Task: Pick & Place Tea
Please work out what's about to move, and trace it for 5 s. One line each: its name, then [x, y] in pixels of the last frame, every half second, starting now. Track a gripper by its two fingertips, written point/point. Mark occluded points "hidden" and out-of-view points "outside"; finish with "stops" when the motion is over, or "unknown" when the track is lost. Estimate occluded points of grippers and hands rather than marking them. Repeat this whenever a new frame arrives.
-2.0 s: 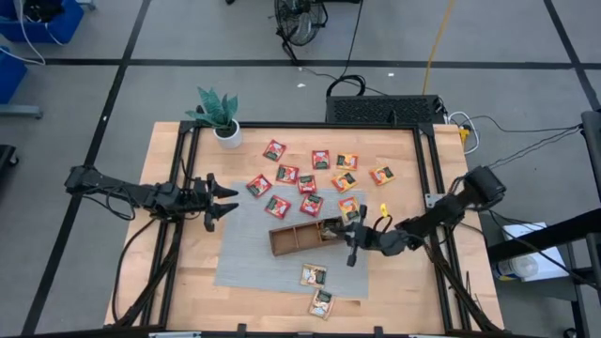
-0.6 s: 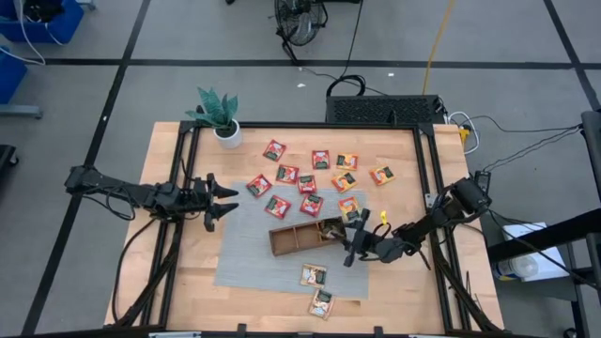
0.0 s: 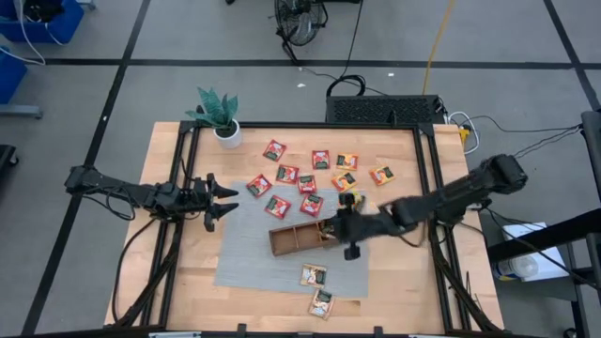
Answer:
robot's right gripper: [326, 230]/[326, 221] [330, 232]/[329, 223] [329, 235]/[328, 227] [329, 232]/[328, 225] [328, 227]/[328, 227] [331, 228]/[331, 228] [333, 229]/[333, 229] [333, 225]/[333, 225] [334, 226]/[334, 225] [329, 229]/[331, 222] [322, 239]/[322, 239]

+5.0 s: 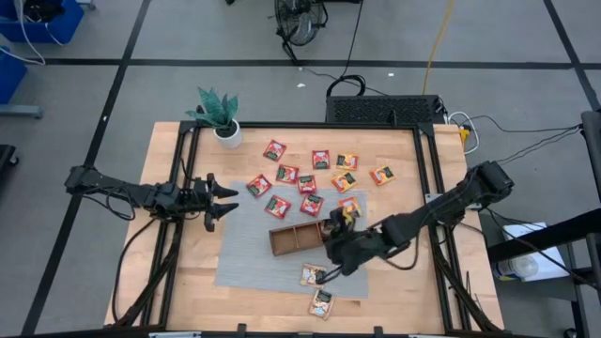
robot's right gripper: [322, 239]/[322, 239] [326, 237]/[326, 237] [329, 238]/[329, 238] [330, 233]/[330, 233] [330, 234]/[330, 234] [328, 230]/[328, 230] [328, 233]/[328, 233] [324, 235]/[324, 235] [315, 281]/[311, 271] [313, 289]/[308, 270] [315, 279]/[314, 261]

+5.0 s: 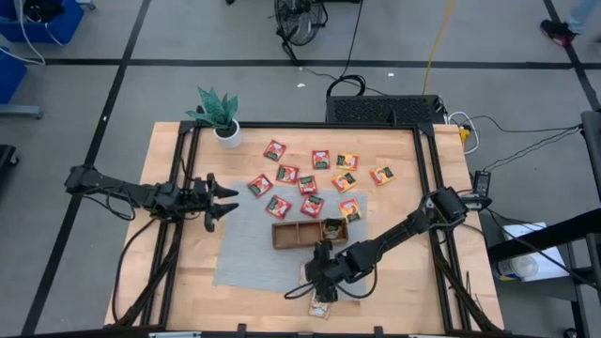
beige tea bag: [312, 276] [316, 278] hidden [318, 281] hidden [331, 226] [330, 229] [330, 232] stops
robot's right gripper: [315, 279]/[314, 261] [320, 281]/[319, 268] [318, 275]/[318, 274] [322, 271]/[322, 271] [348, 213]/[348, 213] [339, 219]/[339, 219] [337, 224]/[337, 224] [335, 229]/[335, 229] [335, 233]/[337, 230] [336, 236]/[340, 228] [332, 244]/[332, 234]

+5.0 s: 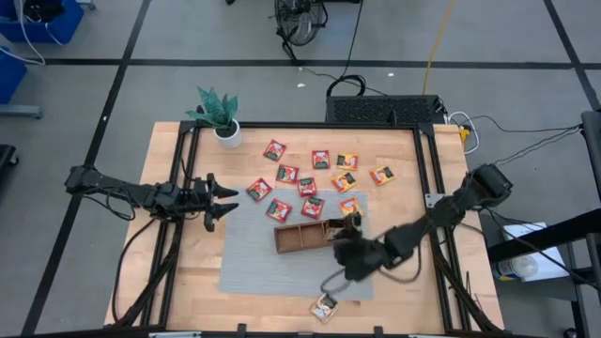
robot's right gripper: [332, 244]/[332, 234] [327, 235]/[327, 225] [329, 232]/[327, 222] [329, 235]/[328, 230] [329, 237]/[329, 237] [329, 234]/[329, 234] [338, 228]/[338, 228] [338, 228]/[338, 228] [335, 230]/[335, 230] [335, 227]/[335, 227] [339, 225]/[339, 225]

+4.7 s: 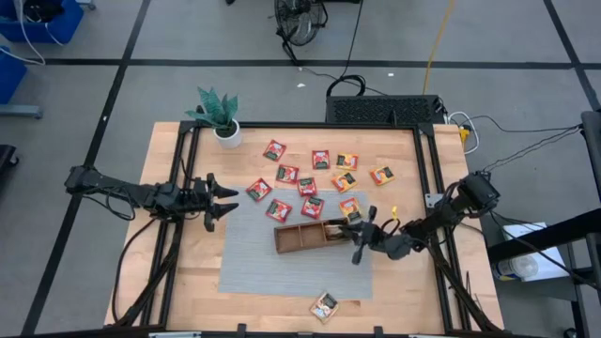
beige tea bag: [325, 307] [325, 307] [325, 307] [325, 307] [325, 307] [325, 307] [325, 307] [324, 307] [321, 306] [319, 305] [324, 275]
robot's right gripper: [338, 225]/[338, 225] [338, 226]/[338, 226] [336, 225]/[336, 225] [335, 227]/[335, 227] [334, 230]/[336, 222] [334, 269]/[333, 257] [336, 306]/[327, 290] [330, 315]/[321, 299] [328, 309]/[321, 295] [324, 303]/[323, 302] [332, 291]/[332, 291]

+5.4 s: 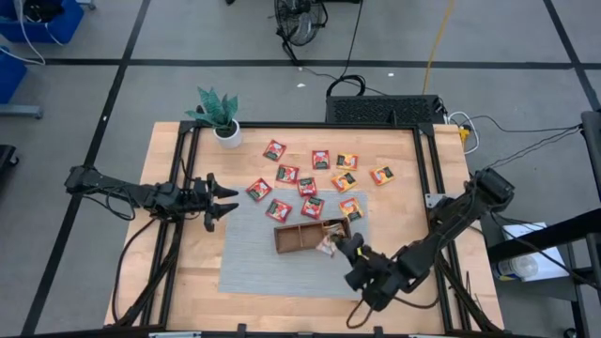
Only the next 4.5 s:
beige tea bag: [329, 244] [335, 230] [335, 231] stops
robot's right gripper: [336, 243]/[336, 243] [343, 224]/[343, 224] [344, 227]/[344, 227] [340, 236]/[340, 236] [341, 236]/[339, 236] [341, 232]/[340, 231] [332, 233]/[333, 228] [336, 233]/[336, 228] [339, 234]/[339, 229] [340, 235]/[340, 235]

